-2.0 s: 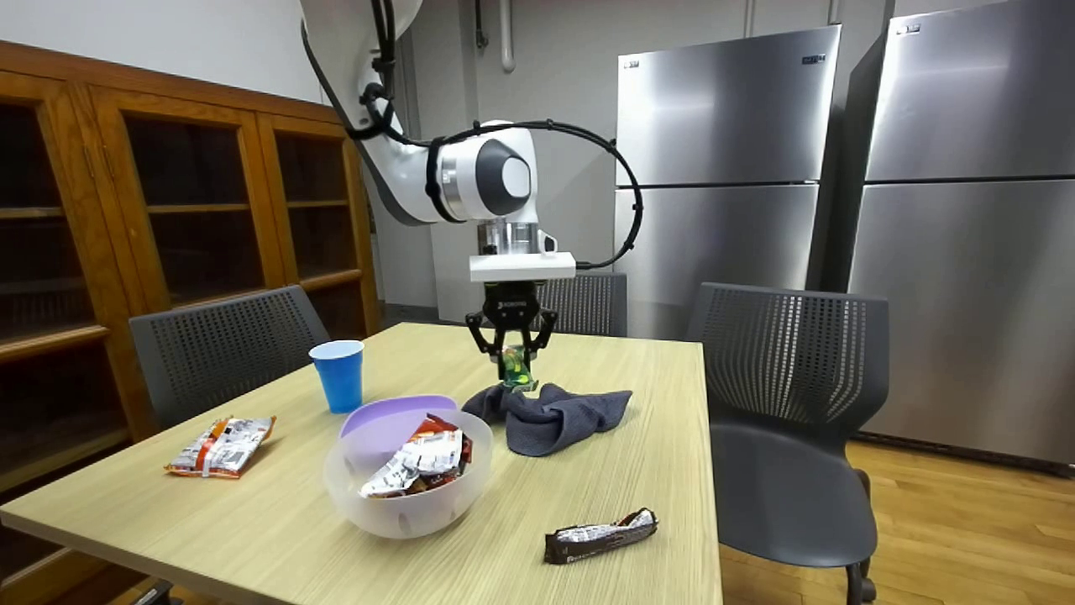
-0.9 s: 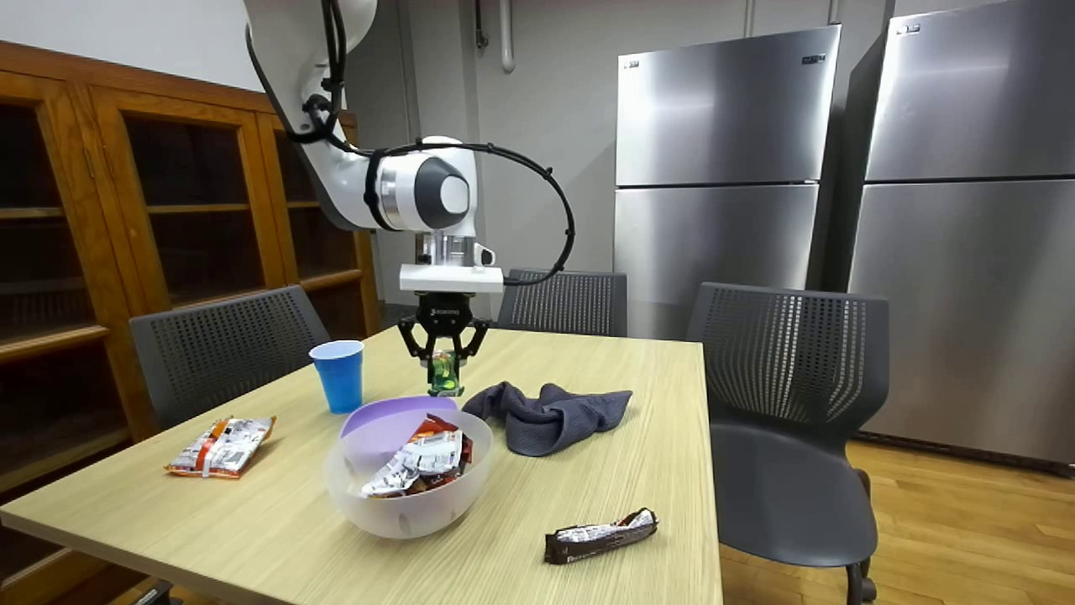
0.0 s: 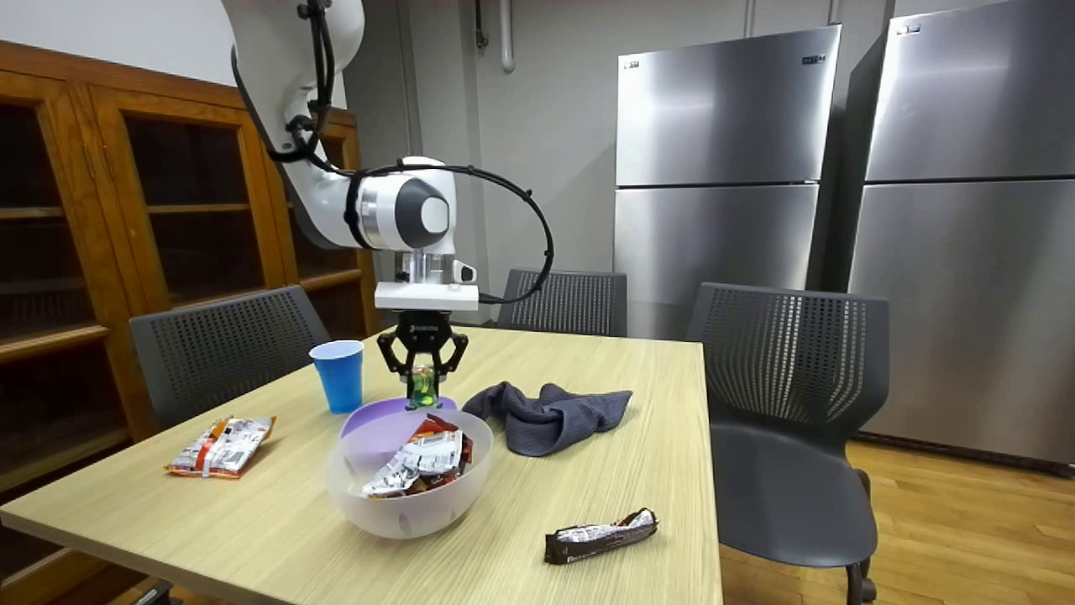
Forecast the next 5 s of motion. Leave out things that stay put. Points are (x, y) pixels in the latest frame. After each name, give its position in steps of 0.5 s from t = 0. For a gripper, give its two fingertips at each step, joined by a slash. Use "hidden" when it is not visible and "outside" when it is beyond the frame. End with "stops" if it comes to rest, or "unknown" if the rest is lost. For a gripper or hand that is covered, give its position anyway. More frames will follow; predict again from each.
green snack packet: (423, 387) (417, 396) (429, 405) (433, 413) stops
gripper: (436, 396)/(413, 398) (430, 407)/(408, 408) (442, 405)/(407, 406) (476, 389)/(421, 392) (516, 375)/(459, 380) (521, 374)/(463, 380) (520, 375)/(463, 381) (548, 382)/(490, 385) (589, 416)/(526, 411) (621, 448)/(554, 436) (643, 478)/(573, 459)

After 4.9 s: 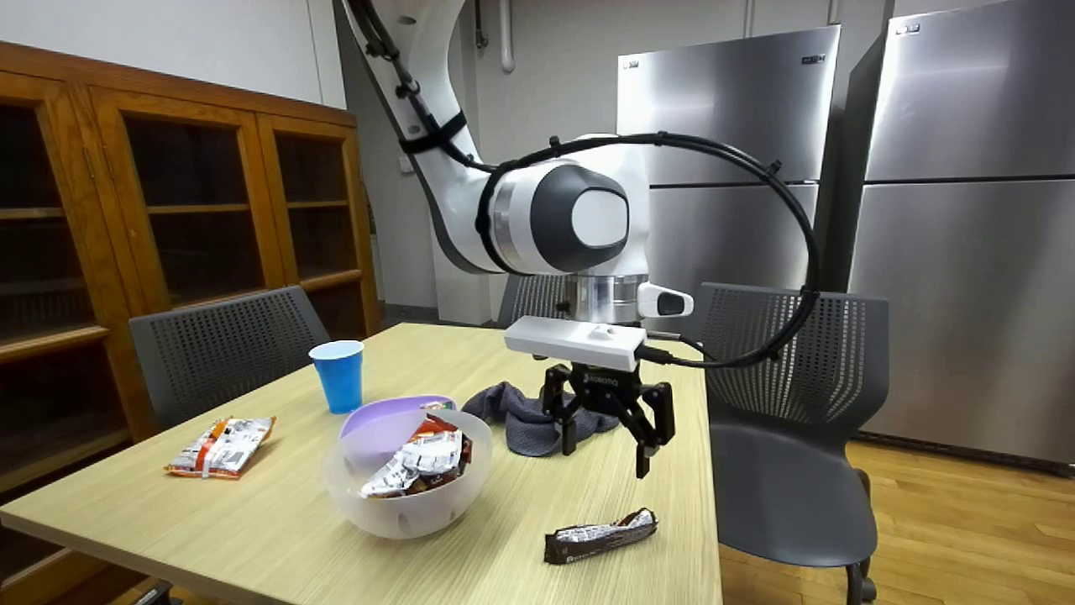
brown Snickers candy bar: (600, 536) (600, 536) (600, 536) (600, 536) (600, 536) (600, 536) (600, 536) (603, 526) (607, 512) (611, 498) (577, 460)
gripper: (642, 474)/(572, 456) (624, 513)/(559, 486) (622, 515)/(558, 487) (633, 531)/(566, 500) (647, 554)/(579, 515) (630, 553)/(569, 509) (618, 563)/(560, 518) (601, 565)/(572, 541) (597, 559)/(581, 547) (608, 521)/(593, 514) (584, 460)/(568, 456)

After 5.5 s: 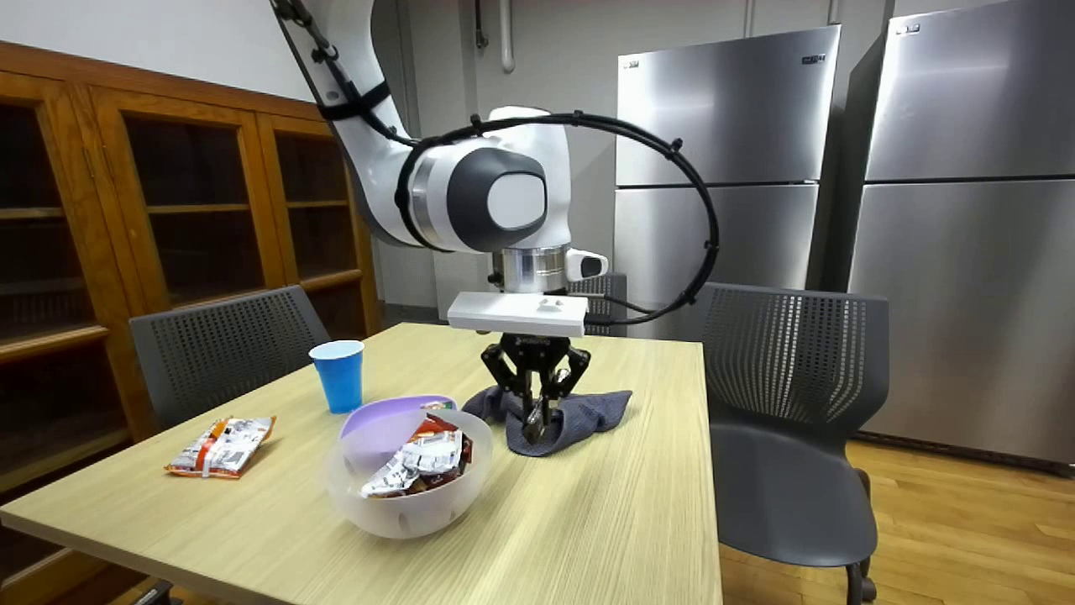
brown Snickers candy bar: (537, 417) (512, 397) (490, 385) (473, 382) (467, 387) (468, 388) (482, 390) (491, 394) (495, 399) stops
gripper: (547, 423)/(532, 422) (523, 401)/(508, 402) (492, 390)/(477, 392) (480, 392)/(466, 394) (474, 399)/(460, 403) (474, 401)/(460, 404) (488, 403)/(473, 406) (503, 408)/(488, 411) stops

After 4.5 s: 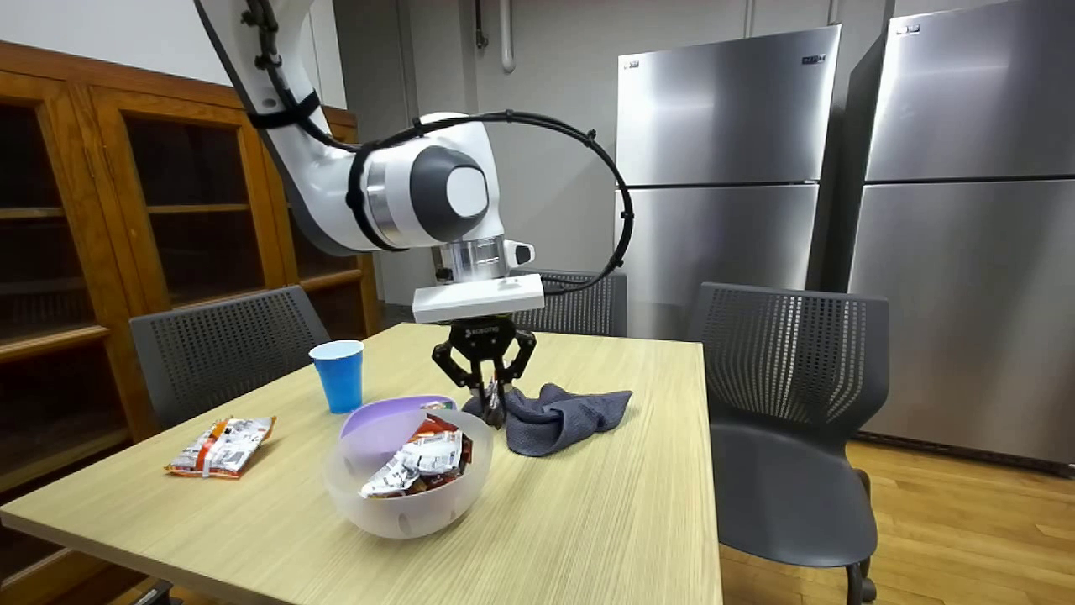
brown Snickers candy bar: (494, 400) (491, 405) (489, 408) (520, 419) (537, 420) (548, 418) (549, 415) (549, 424) (568, 482) (581, 513) (581, 513)
gripper: (503, 408)/(488, 411) (501, 412)/(486, 414) (500, 415)/(485, 418) (531, 425)/(514, 427) (557, 429)/(540, 429) (560, 423)/(543, 424) (562, 420)/(545, 420) (560, 424)/(542, 425) (566, 431)/(526, 430) (584, 422)/(509, 420) (584, 425)/(509, 423)

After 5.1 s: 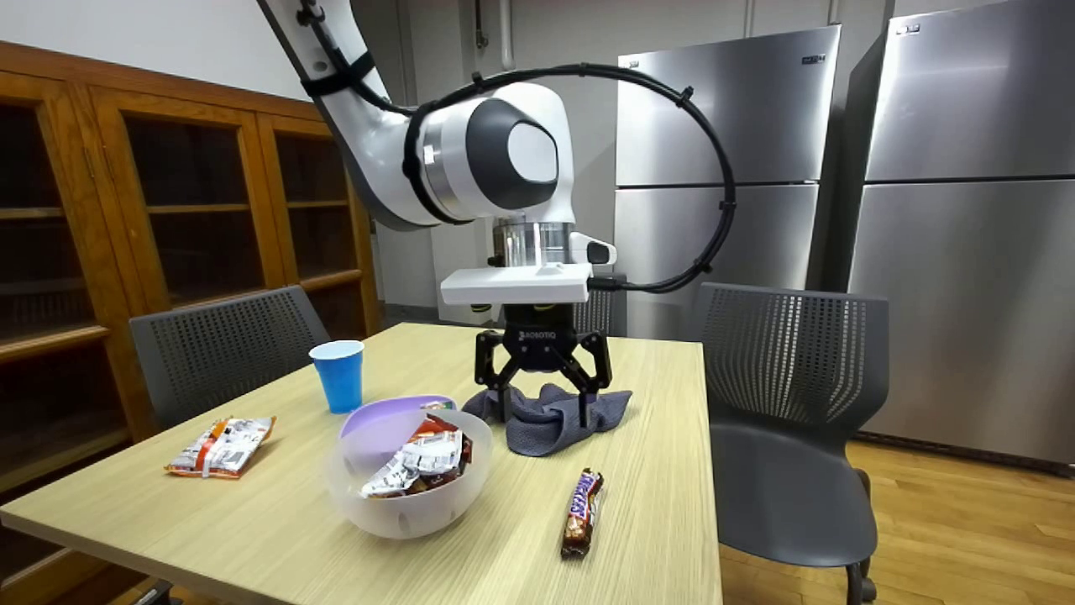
brown Snickers candy bar: (581, 513) (581, 513) (581, 513) (581, 513) (581, 513) (581, 513) (581, 513) (581, 513) (582, 513) (584, 513) (598, 491)
gripper: (584, 425)/(509, 423) (612, 434)/(534, 430) (601, 470)/(528, 463) (599, 480)/(529, 473) (599, 480)/(529, 473) (599, 480)/(529, 473) (602, 494)/(531, 486) (612, 502)/(540, 497) (612, 511)/(549, 508) (597, 518)/(575, 517) (604, 503)/(590, 503)

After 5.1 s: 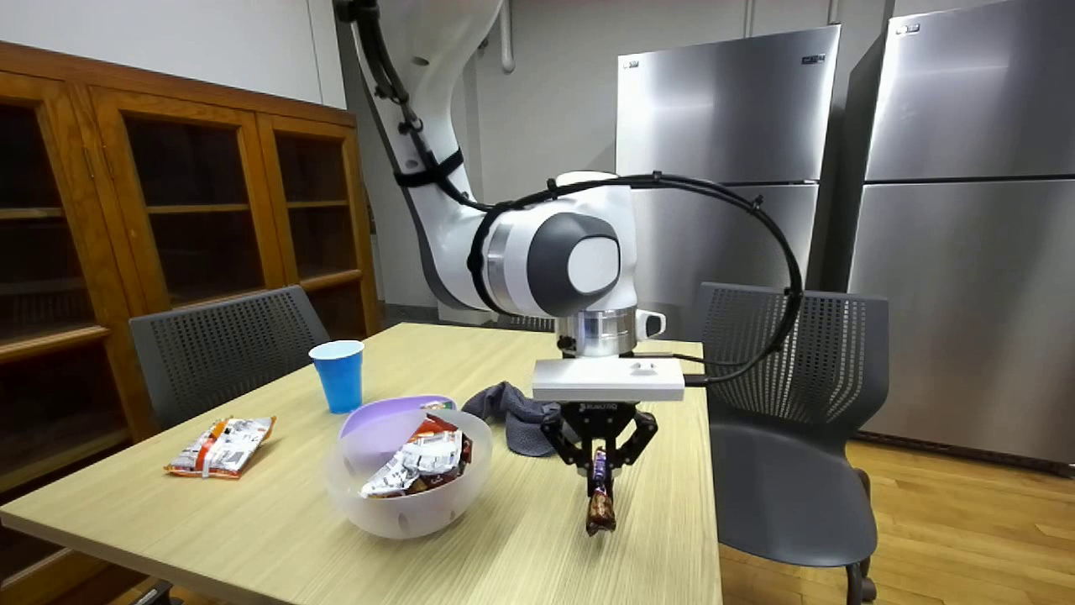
brown Snickers candy bar: (600, 487) (606, 421) (574, 365) (540, 344) (509, 340) (477, 337) (450, 352) (457, 431) (480, 437) stops
gripper: (607, 495)/(593, 496) (614, 424)/(601, 426) (581, 368)/(569, 371) (545, 349)/(534, 353) (515, 347)/(504, 350) (485, 341)/(474, 343) (453, 347)/(443, 349) (426, 363)/(415, 364) (424, 365)/(412, 366) (468, 357)/(428, 366) (497, 356)/(454, 377)

